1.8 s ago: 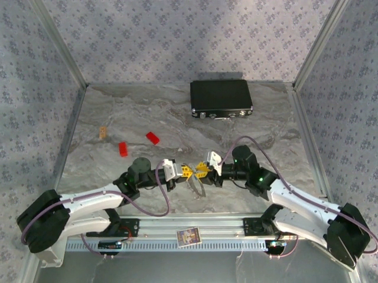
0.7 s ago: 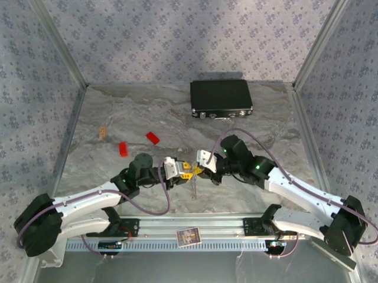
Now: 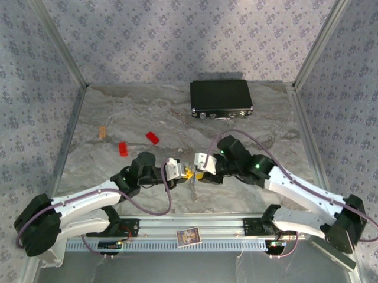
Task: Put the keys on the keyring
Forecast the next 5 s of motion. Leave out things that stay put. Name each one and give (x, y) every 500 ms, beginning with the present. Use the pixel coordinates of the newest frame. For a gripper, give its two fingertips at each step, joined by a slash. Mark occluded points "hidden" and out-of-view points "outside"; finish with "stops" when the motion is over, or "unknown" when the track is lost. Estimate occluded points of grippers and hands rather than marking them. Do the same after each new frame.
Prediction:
metal keyring plate with small rings: (193, 182) (192, 183) (191, 183) (192, 181) (188, 178) (184, 175) (180, 176) (181, 177) (190, 178) (193, 177) (195, 177)
key with blue tag: (193, 172) (193, 172) (194, 172) hidden hidden hidden hidden hidden hidden hidden (217, 171)
robot's left gripper: (192, 174)/(192, 174) (191, 173)/(191, 174) (192, 172)/(192, 172) (191, 170)/(191, 170) (189, 164)/(192, 173) (156, 144)/(168, 154) (120, 140)/(136, 143) (126, 141)/(142, 144) (132, 141)/(147, 144) (134, 139)/(150, 142) (141, 141)/(157, 144)
robot's right gripper: (196, 176)/(197, 168) (197, 181)/(199, 173) (193, 175)/(194, 172) (197, 171)/(197, 170) (199, 168)/(199, 168) (193, 165)/(194, 164) (171, 164)/(171, 164) (199, 166)/(199, 166) (216, 169)/(216, 168) (228, 165)/(230, 159) (216, 158)/(222, 154)

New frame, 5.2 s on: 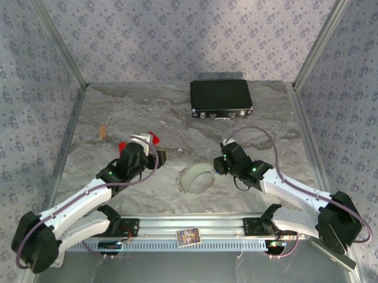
metal keyring plate with small rings: (196, 177) (196, 177) (196, 177) (196, 177) (196, 177) (199, 177) (201, 178) (202, 178) (202, 176) (201, 171) (196, 170)
robot's left gripper: (149, 150)/(164, 151) (158, 167)/(171, 167) (145, 166)/(159, 163) (143, 168)/(157, 165) (142, 168)/(155, 165) (141, 169)/(155, 166) (144, 166)/(158, 163) (146, 164)/(160, 162) (146, 164)/(160, 162) (145, 145)/(160, 148) (147, 126)/(161, 133)
robot's right gripper: (216, 162)/(222, 161) (197, 178)/(203, 177) (188, 188)/(195, 189) (187, 192)/(193, 193) (186, 191)/(188, 192) (196, 191)/(196, 191) (206, 189)/(206, 189) (203, 190)/(206, 189) (206, 185)/(206, 185) (204, 162)/(204, 162) (190, 159)/(191, 159)

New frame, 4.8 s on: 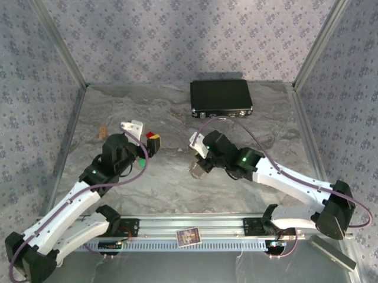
metal keyring plate with small rings: (199, 167) (191, 174) (189, 177) (189, 179) (191, 179) (193, 179) (193, 179) stops
robot's left gripper: (142, 131)/(157, 136) (156, 131)/(166, 139) (174, 148)/(177, 155) (182, 165)/(184, 171) (186, 169)/(187, 175) (187, 171)/(187, 174) (187, 172)/(187, 172) stops
robot's right gripper: (197, 153)/(198, 153) (188, 166)/(188, 166) (188, 171)/(188, 171) (189, 171)/(189, 171) (188, 171)/(188, 171) (187, 171)/(187, 171) (186, 171)/(186, 171) (192, 171)/(192, 163) (191, 171)/(191, 169) stops

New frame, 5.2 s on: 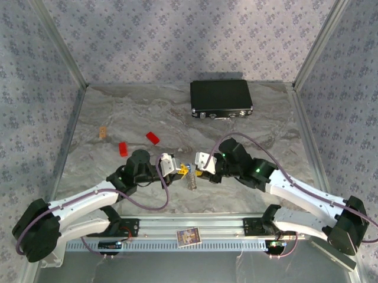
metal keyring plate with small rings: (191, 177) (187, 176) (152, 160) (120, 146) (116, 150) (116, 153) (116, 153) (119, 151) (131, 154) (160, 164) (174, 173)
key with blue tag: (188, 167) (186, 167) hidden hidden hidden hidden hidden hidden hidden (153, 167) (169, 170)
key with green tag: hidden hidden hidden (141, 163) (141, 163) (141, 163) (139, 165) (143, 166) hidden (197, 164) (193, 166)
robot's left gripper: (188, 170)/(188, 170) (184, 165)/(184, 165) (156, 144)/(156, 144) (111, 139)/(111, 139) (104, 141)/(104, 141) (107, 143)/(107, 143) (108, 143)/(108, 143) (109, 143)/(109, 143) (129, 145)/(129, 145) (158, 153)/(158, 153) (176, 163)/(176, 164)
robot's right gripper: (196, 172)/(196, 166) (195, 167)/(196, 161) (184, 163)/(186, 158) (152, 162)/(156, 157) (141, 158)/(146, 154) (139, 159)/(144, 156) (140, 158)/(141, 158) (145, 160)/(145, 160) (178, 162)/(178, 162) (196, 161)/(196, 161) (195, 164)/(195, 164)

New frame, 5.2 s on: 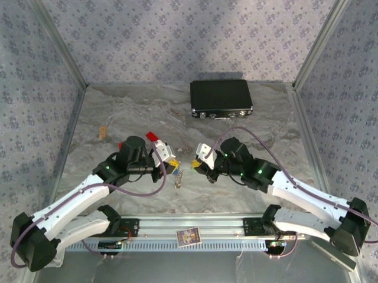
metal keyring plate with small rings: (178, 176) (182, 175) (184, 175) (185, 175) (186, 172) (186, 170) (186, 173) (186, 176) (187, 177) (188, 179) (185, 179)
key with blue tag: (176, 172) (179, 170) (181, 170) (182, 170) (181, 168) (181, 167) (182, 169) (184, 170) hidden hidden (183, 175)
robot's left gripper: (178, 165)/(178, 165) (181, 166)/(181, 167) (182, 166)/(182, 166) (183, 166)/(183, 166) (183, 163)/(183, 163) (184, 161)/(184, 161) (183, 165)/(184, 165) (185, 167)/(185, 168) (184, 167)/(185, 169) (184, 170)/(184, 170) (184, 170)/(184, 170)
robot's right gripper: (192, 165)/(193, 164) (187, 168)/(187, 168) (186, 165)/(186, 165) (186, 163)/(186, 163) (187, 159)/(187, 158) (188, 159)/(190, 154) (192, 166)/(195, 158) (187, 171)/(189, 165) (188, 169)/(188, 169) (187, 169)/(187, 169) (190, 174)/(191, 167)

